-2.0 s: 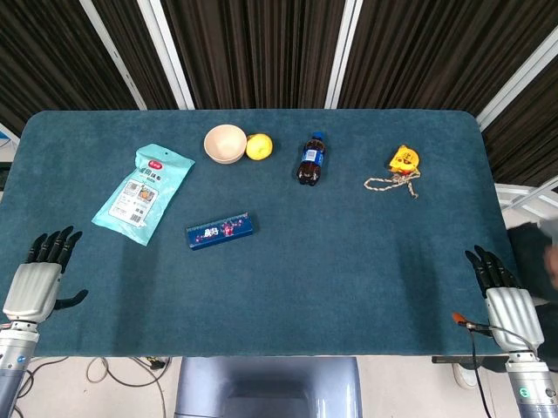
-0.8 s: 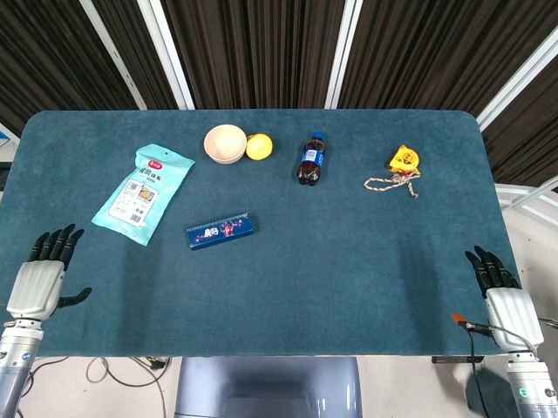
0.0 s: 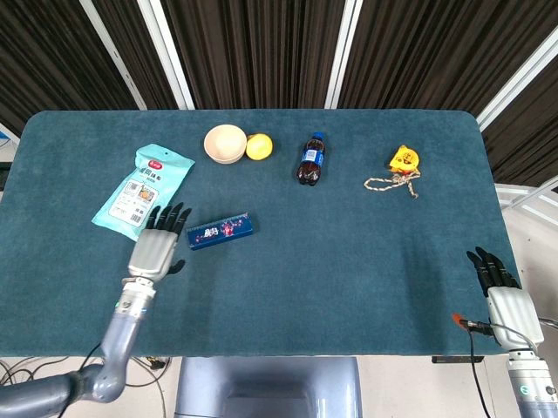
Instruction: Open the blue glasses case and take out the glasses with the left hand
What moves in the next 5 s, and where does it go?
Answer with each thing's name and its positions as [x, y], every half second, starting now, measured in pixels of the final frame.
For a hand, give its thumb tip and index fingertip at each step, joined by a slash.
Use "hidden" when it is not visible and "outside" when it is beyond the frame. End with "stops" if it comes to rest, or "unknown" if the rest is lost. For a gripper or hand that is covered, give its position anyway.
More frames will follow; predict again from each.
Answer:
left robot hand: [184, 261]/[190, 209] [205, 251]/[213, 205] [199, 246]/[206, 201] [194, 244]/[201, 199] [193, 245]/[199, 200] [190, 247]/[198, 204] [197, 243]/[208, 204] [196, 242]/[206, 204] [197, 241]/[206, 204] [198, 240]/[208, 207] [199, 233]/[209, 200]

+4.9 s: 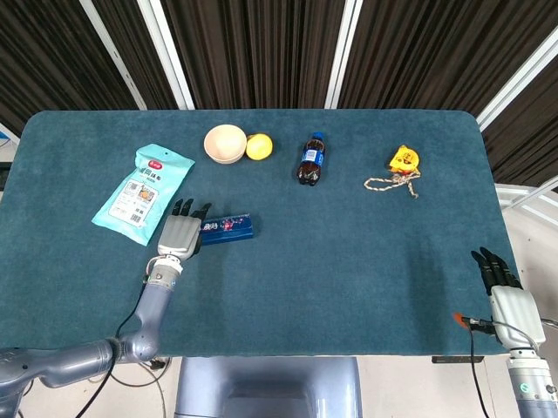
blue glasses case: [221, 230] [221, 224] [221, 219] [221, 219] [221, 219] [215, 224] [209, 241] [221, 265] [221, 265] [219, 266] [211, 271]
thin-framed glasses: hidden [219, 232] [219, 232] [219, 232] [219, 232] [219, 235] [222, 245] [234, 256] [234, 256] [231, 256] [219, 258]
left robot hand: [200, 237]/[210, 204] [198, 215]/[204, 185] [195, 210]/[200, 177] [180, 238]/[190, 202] [185, 255]/[196, 224] [188, 266]/[197, 241] [206, 284]/[218, 261] [240, 290]/[258, 258] [226, 265]/[243, 231] [211, 257]/[225, 227] [190, 260]/[199, 232]

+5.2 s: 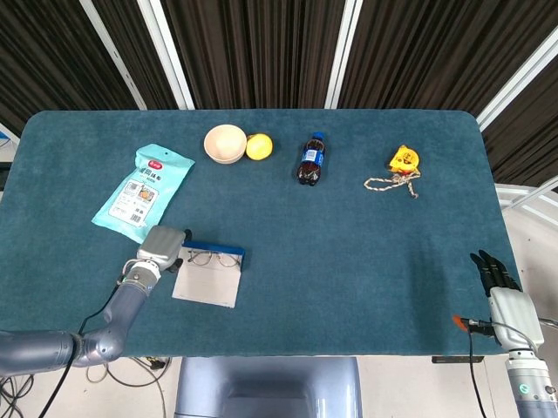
blue glasses case: [208, 273] [208, 273] [208, 273] [208, 273] [207, 273] [205, 265] [199, 252] [195, 249] [198, 246] stops
thin-framed glasses: [214, 259] [214, 259] [214, 259] [214, 259] [214, 258] [211, 251] [204, 242] [197, 257] [194, 270] stops
left robot hand: [181, 260]/[189, 234] [197, 253]/[203, 226] [208, 253]/[214, 233] [209, 253]/[215, 235] [209, 253]/[215, 236] [205, 246]/[211, 229] [197, 234]/[203, 217] [193, 231]/[197, 213] [194, 234]/[199, 209] [190, 254]/[194, 233] [189, 268]/[194, 257]

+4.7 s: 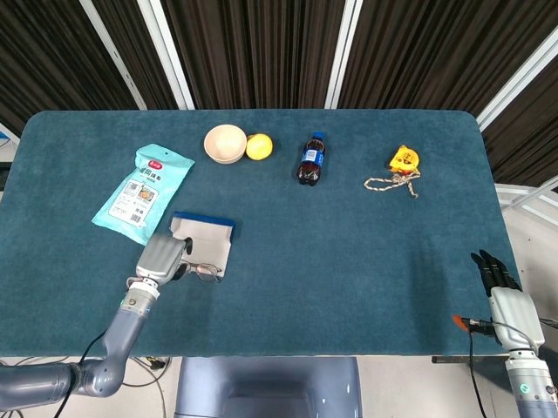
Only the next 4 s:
thin-framed glasses: [194, 271] [194, 271] [194, 271] [194, 271] [194, 271] [225, 273] [252, 273] [263, 271] [263, 271]
left robot hand: [186, 266]/[190, 250] [192, 270]/[196, 261] [194, 269]/[197, 262] [194, 269]/[196, 263] [194, 269]/[197, 263] [225, 271]/[228, 264] [251, 272]/[254, 263] [249, 269]/[254, 252] [230, 265]/[236, 238]

